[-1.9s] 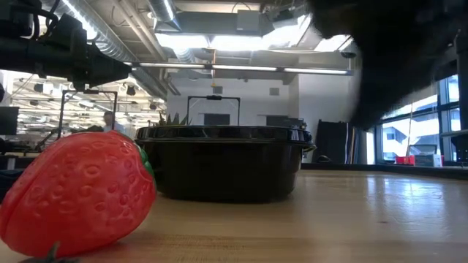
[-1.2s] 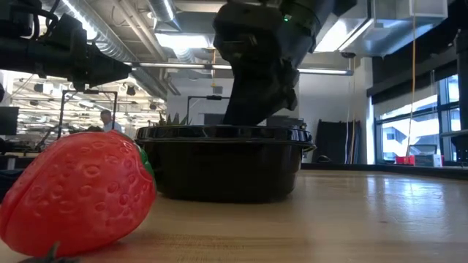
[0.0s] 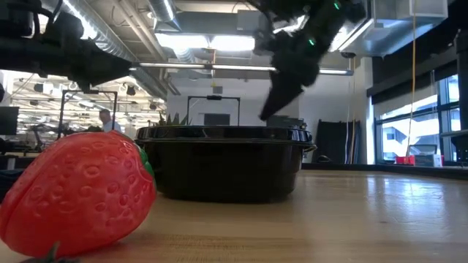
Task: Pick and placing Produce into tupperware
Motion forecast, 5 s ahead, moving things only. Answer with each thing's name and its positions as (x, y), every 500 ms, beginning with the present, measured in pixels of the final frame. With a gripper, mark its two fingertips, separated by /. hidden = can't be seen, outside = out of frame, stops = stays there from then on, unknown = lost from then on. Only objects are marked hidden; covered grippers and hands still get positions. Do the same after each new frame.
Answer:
robot's left gripper: (130, 73)/(131, 66) (131, 62)/(130, 50) (127, 45)/(103, 27) (58, 45)/outside outside outside outside outside outside outside outside
robot's right gripper: (260, 118)/(263, 116) (312, 82)/(315, 92) (324, 76)/(326, 90) (325, 78)/(325, 91) (326, 93)/(327, 103) (325, 96)/(325, 106) stops

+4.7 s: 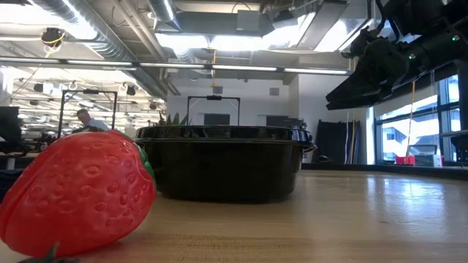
small red toy fruit: hidden hidden hidden hidden hidden (35, 83) (133, 93) hidden hidden hidden hidden
robot's left gripper: outside outside outside outside outside outside (193, 82)/(196, 67) (204, 138)/(210, 130) (205, 137)/(212, 128) (229, 114)/(237, 90) (256, 25)/outside

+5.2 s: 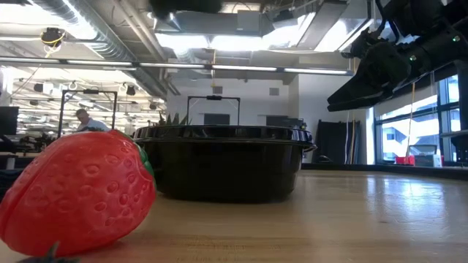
large red toy strawberry: (78, 194) (78, 194) (78, 194) (78, 194) (78, 194) (75, 194) (75, 194) (73, 194) (71, 192) (69, 188) (149, 96)
robot's left gripper: (224, 10)/outside (166, 9)/outside (111, 70)/outside (104, 101)/(185, 46) (58, 182)/(132, 176) (30, 231)/(97, 260) (34, 231)/(103, 258) (57, 226)/(132, 248) (77, 222)/(155, 240) (86, 222)/(129, 234) (144, 137)/(176, 123)
robot's right gripper: (327, 101)/(327, 109) (327, 101)/(327, 109) (328, 102)/(328, 110) (335, 114)/(334, 120) stops

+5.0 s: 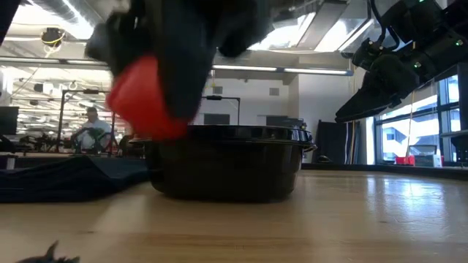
large red toy strawberry: (149, 96) (241, 72) (249, 107) (249, 107) hidden hidden hidden hidden hidden hidden hidden
robot's left gripper: (144, 137)/(176, 123) (238, 93)/(259, 83) (242, 124)/(263, 120) (246, 123)/(268, 118) (241, 125)/(271, 116) (216, 81)/(227, 56) (206, 20)/outside (144, 58)/outside (54, 147)/outside (51, 100)/outside (121, 117)/outside

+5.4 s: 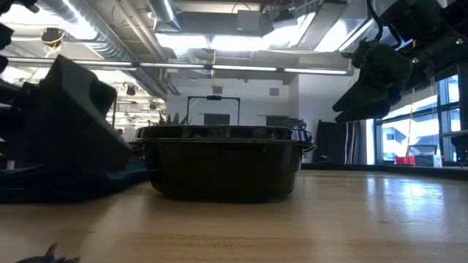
robot's left gripper: (129, 159)/outside (167, 211)/outside (191, 259)/outside outside outside outside outside outside outside (136, 170)/(124, 171) (227, 94)/(227, 91)

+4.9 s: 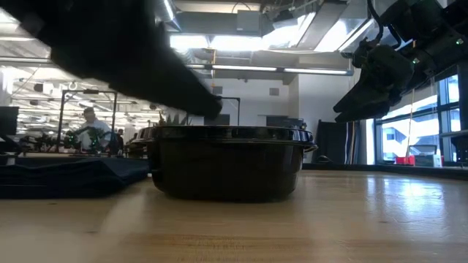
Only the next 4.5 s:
robot's left gripper: (215, 116)/(214, 114) (256, 114)/(258, 112) (260, 125)/(266, 122) (246, 99)/(253, 94) (235, 57)/(236, 53) (182, 66)/(181, 63) (162, 68)/(161, 66) (150, 69)/(149, 67) (142, 67)/(141, 67) (130, 67)/(130, 67)
robot's right gripper: (333, 110)/(335, 121) (335, 112)/(335, 121) (336, 113)/(336, 122) (336, 113)/(336, 122) (330, 63)/(330, 74) (353, 54)/(355, 65) (368, 59)/(369, 70) (366, 63)/(368, 73) (366, 70)/(371, 78) (365, 63)/(370, 71)

